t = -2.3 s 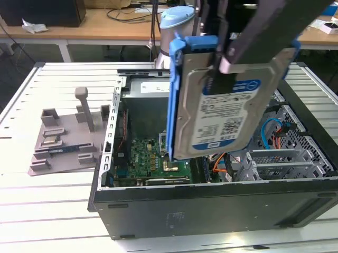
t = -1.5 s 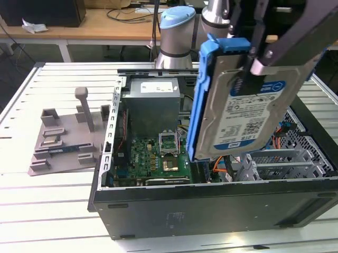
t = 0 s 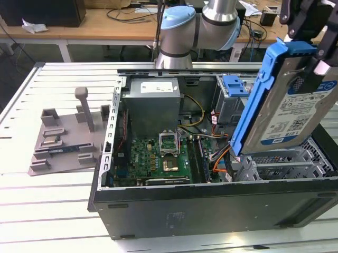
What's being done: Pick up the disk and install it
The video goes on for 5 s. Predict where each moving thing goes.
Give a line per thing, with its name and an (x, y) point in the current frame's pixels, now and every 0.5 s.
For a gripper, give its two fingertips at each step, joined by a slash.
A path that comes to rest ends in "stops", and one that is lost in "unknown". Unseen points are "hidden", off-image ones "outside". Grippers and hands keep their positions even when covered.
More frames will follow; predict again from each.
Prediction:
hard drive in blue caddy: (287, 99) (287, 99) (287, 98) (290, 96) (298, 97) (299, 98) (299, 101) (300, 105) (302, 108) stops
gripper: (286, 73)/(301, 88) (289, 77)/(302, 91) (287, 73)/(298, 88) (291, 73)/(301, 88) (301, 74)/(312, 89) (298, 77)/(308, 90) (296, 80)/(306, 92) (299, 84)/(308, 97) (301, 88)/(310, 101) stops

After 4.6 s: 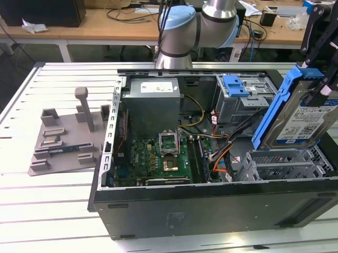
hard drive in blue caddy: (303, 109) (303, 109) (303, 111) (303, 116) (302, 123) (301, 126) (300, 128) (299, 130) (296, 133) (294, 139) (291, 143)
gripper: (302, 90)/(311, 102) (302, 90)/(311, 102) (302, 90)/(312, 103) (301, 96)/(310, 109) (300, 104)/(309, 117) (299, 107)/(307, 120) (297, 109)/(306, 122) (296, 111)/(305, 124) (294, 115)/(303, 128) (291, 120)/(299, 133) (287, 125)/(295, 138)

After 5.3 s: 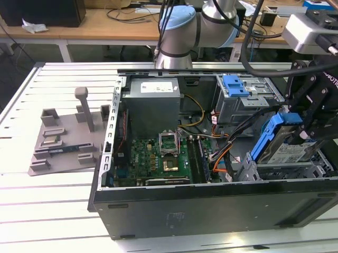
hard drive in blue caddy: (289, 146) (284, 154) (271, 174) stops
gripper: (286, 128)/(293, 141) (286, 128)/(293, 141) (285, 126)/(294, 142) (285, 126)/(294, 142) (288, 132)/(290, 137) (289, 134)/(289, 134) (289, 134)/(289, 135) (299, 133)/(299, 134) (304, 133)/(304, 133) (304, 135)/(304, 135) (300, 138)/(300, 138)

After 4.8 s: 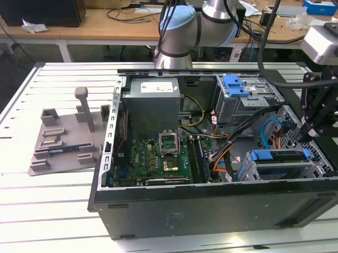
gripper: (301, 139)/(301, 139) (301, 132)/(301, 132) (298, 124)/(299, 125) (296, 123)/(296, 123) (296, 123)/(296, 124) (292, 117)/(296, 125) (289, 118)/(294, 125) (288, 122)/(293, 129) (290, 125)/(291, 127) stops

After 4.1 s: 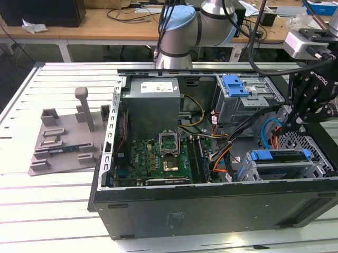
black power connector with red and orange wires: (278, 134) (279, 135) (280, 135) (281, 136) (286, 139) (291, 144) (293, 147) (295, 149) (296, 151) (294, 150) (290, 147)
gripper: (290, 125)/(291, 127) (290, 125)/(291, 128) (291, 126)/(292, 129) (292, 131)/(294, 133) (294, 136)/(296, 138) (297, 143)/(299, 146) (300, 148)/(301, 151) (302, 155)/(304, 158) (302, 156)/(304, 160) (303, 153)/(305, 156) (295, 148)/(297, 151)

